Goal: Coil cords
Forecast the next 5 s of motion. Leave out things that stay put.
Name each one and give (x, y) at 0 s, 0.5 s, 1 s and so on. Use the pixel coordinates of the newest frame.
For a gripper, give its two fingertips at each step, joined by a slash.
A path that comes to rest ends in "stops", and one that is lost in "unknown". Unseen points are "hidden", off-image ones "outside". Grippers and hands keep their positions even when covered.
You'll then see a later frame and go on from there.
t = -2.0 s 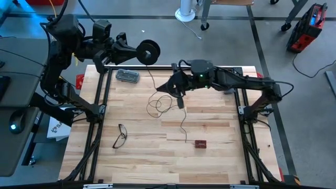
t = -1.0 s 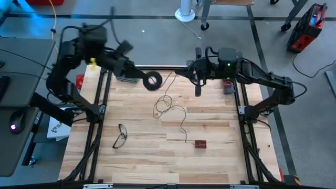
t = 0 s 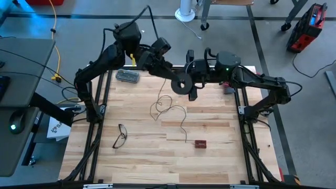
black spool: (182, 83) (176, 70) (170, 56) (160, 46) (153, 41) (151, 39) (151, 39) (151, 39) (149, 48) (151, 59) (168, 70)
robot's left gripper: (177, 79)/(177, 79) (177, 71)/(177, 71) (165, 53)/(165, 53) (154, 47)/(154, 47) (145, 41)/(145, 41) (144, 40)/(144, 40) (144, 40)/(144, 40) (144, 40)/(144, 40) (144, 39)/(144, 39) (142, 57)/(142, 57) (157, 73)/(157, 73)
robot's right gripper: (167, 75)/(167, 75) (167, 77)/(167, 77) (168, 78)/(168, 78) (167, 73)/(167, 73) (167, 73)/(169, 64) (154, 81)/(155, 71) (151, 78)/(153, 68) (151, 74)/(151, 73) (161, 80)/(161, 80) (183, 76)/(183, 76) (186, 66)/(186, 66)

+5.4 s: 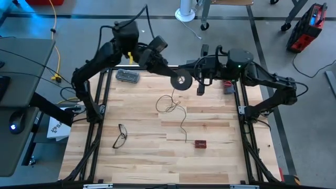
black spool: (181, 80) (185, 65) (176, 48) (161, 38) (145, 28) (147, 31) (147, 32) (147, 32) (148, 36) (147, 52) (154, 54)
thin dark cord: (173, 105) (172, 105) (171, 103) (168, 100) (165, 97) (165, 97) (165, 98) (165, 98) (166, 98) (170, 98) (173, 97)
robot's left gripper: (176, 76)/(176, 76) (181, 62)/(181, 62) (168, 43)/(168, 43) (147, 29)/(147, 29) (139, 29)/(139, 29) (139, 33)/(139, 33) (140, 33)/(139, 33) (140, 32)/(140, 32) (141, 34)/(141, 34) (140, 51)/(140, 51) (149, 55)/(149, 55)
robot's right gripper: (179, 68)/(179, 68) (175, 71)/(175, 71) (170, 73)/(170, 73) (172, 76)/(172, 76) (163, 74)/(164, 65) (152, 76)/(155, 66) (153, 74)/(154, 69) (153, 74)/(153, 73) (158, 79)/(158, 79) (177, 79)/(177, 79) (190, 71)/(190, 71)

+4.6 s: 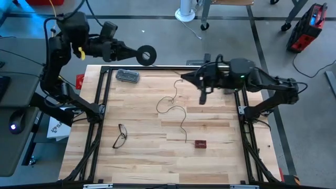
black spool: (146, 55) (156, 54) (154, 50) (152, 67) (169, 90) (186, 84) (184, 61) (166, 39) (143, 26) (155, 25) (155, 23)
thin dark cord: (171, 98) (174, 97) (173, 97) (173, 100) (174, 103) (171, 104) (170, 102) (170, 100) (160, 97) (170, 98) (168, 95)
robot's left gripper: (141, 53)/(141, 53) (151, 52)/(151, 52) (149, 48)/(149, 48) (147, 64)/(147, 64) (163, 86)/(163, 86) (181, 80)/(181, 80) (176, 58)/(176, 58) (159, 40)/(159, 40) (135, 27)/(135, 27) (147, 27)/(147, 27) (147, 24)/(147, 24)
robot's right gripper: (180, 77)/(180, 77) (190, 73)/(190, 73) (186, 81)/(186, 81) (188, 79)/(188, 79) (187, 70)/(187, 70) (176, 76)/(176, 76) (169, 80)/(169, 80) (166, 81)/(166, 81) (165, 69)/(167, 62) (156, 76)/(158, 66) (156, 69)/(158, 61)

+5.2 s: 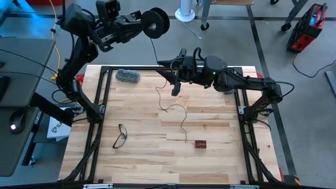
black spool: (155, 23) (155, 19) (152, 18) (151, 44) (158, 69) (168, 76) (176, 65) (176, 47) (159, 31) (149, 24) (144, 19)
thin dark cord: (167, 94) (167, 93) (167, 93) (172, 97) (176, 99) (176, 101) (173, 102) (170, 100) (170, 96) (169, 94) (166, 92)
robot's left gripper: (147, 24)/(147, 24) (148, 21)/(148, 21) (144, 20)/(144, 20) (141, 42)/(141, 42) (154, 67)/(154, 67) (168, 79)/(168, 79) (174, 66)/(174, 66) (169, 43)/(169, 43) (145, 24)/(145, 24) (136, 15)/(136, 15) (133, 16)/(133, 16)
robot's right gripper: (156, 70)/(157, 63) (157, 67)/(157, 64) (160, 67)/(160, 67) (177, 76)/(177, 76) (183, 69)/(183, 69) (180, 64)/(180, 64) (168, 66)/(168, 66) (159, 67)/(159, 67) (158, 69)/(158, 69) (157, 75)/(157, 73) (157, 78)/(157, 73)

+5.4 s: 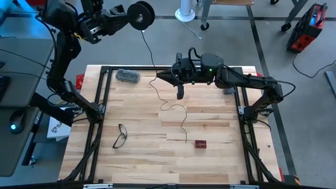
black spool: (141, 15) (143, 42) (153, 65) (173, 81) (182, 85) (175, 69) (168, 54) (166, 51) stops
thin dark cord: (164, 91) (172, 95) (176, 101) (175, 107) (174, 110) (173, 108) stops
robot's left gripper: (133, 16)/(133, 16) (137, 28)/(137, 28) (145, 65)/(145, 65) (171, 83)/(171, 83) (179, 82)/(179, 82) (164, 51)/(164, 51) (159, 46)/(159, 46) stops
robot's right gripper: (157, 75)/(157, 75) (169, 86)/(169, 86) (190, 77)/(190, 77) (187, 70)/(187, 70) (186, 66)/(186, 66) (179, 78)/(179, 72) (163, 75)/(165, 66) (163, 77)/(165, 68) (170, 76)/(171, 68) (166, 80)/(167, 71) (161, 82)/(163, 73)

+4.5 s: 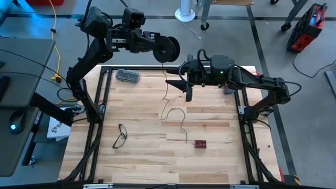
black spool: (166, 49) (166, 49) (166, 47) (166, 47) (168, 41) (158, 59) (160, 53) (152, 61) (162, 78) (173, 80) (185, 71)
thin dark cord: (172, 106) (172, 106) (172, 105) (172, 105) (173, 103) (178, 103) (179, 102) (180, 103) (180, 106) (179, 106) (176, 106)
robot's left gripper: (159, 45)/(159, 45) (159, 45)/(159, 45) (159, 44)/(159, 44) (159, 44)/(159, 44) (160, 33)/(160, 33) (154, 62)/(154, 62) (157, 46)/(157, 46) (148, 58)/(148, 58) (159, 76)/(159, 76) (171, 82)/(171, 82) (182, 66)/(182, 66)
robot's right gripper: (166, 80)/(167, 71) (161, 82)/(163, 73) (164, 80)/(164, 74) (164, 78)/(164, 76) (169, 93)/(169, 93) (186, 84)/(186, 84) (188, 84)/(188, 84) (190, 84)/(190, 84) (189, 79)/(189, 79) (186, 69)/(186, 69) (174, 68)/(174, 68)

